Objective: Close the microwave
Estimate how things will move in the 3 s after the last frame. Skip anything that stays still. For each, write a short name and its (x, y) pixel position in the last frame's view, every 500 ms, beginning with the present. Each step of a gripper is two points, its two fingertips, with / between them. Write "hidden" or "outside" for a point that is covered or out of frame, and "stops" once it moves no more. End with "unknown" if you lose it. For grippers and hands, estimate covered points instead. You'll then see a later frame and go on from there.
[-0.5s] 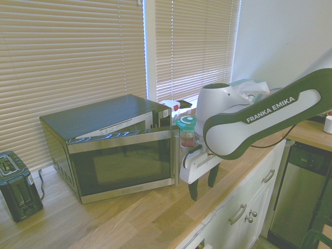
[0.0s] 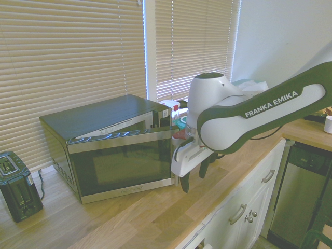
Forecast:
microwave door: (125, 164) (125, 164) (125, 164) (124, 162) (120, 156) (117, 155) (116, 155)
gripper: (201, 176)/(187, 189) (188, 167)/(172, 181) (169, 161)/(152, 175) (159, 146)/(142, 158) (148, 136)/(132, 146) (145, 127)/(128, 136) (154, 127)/(136, 137)

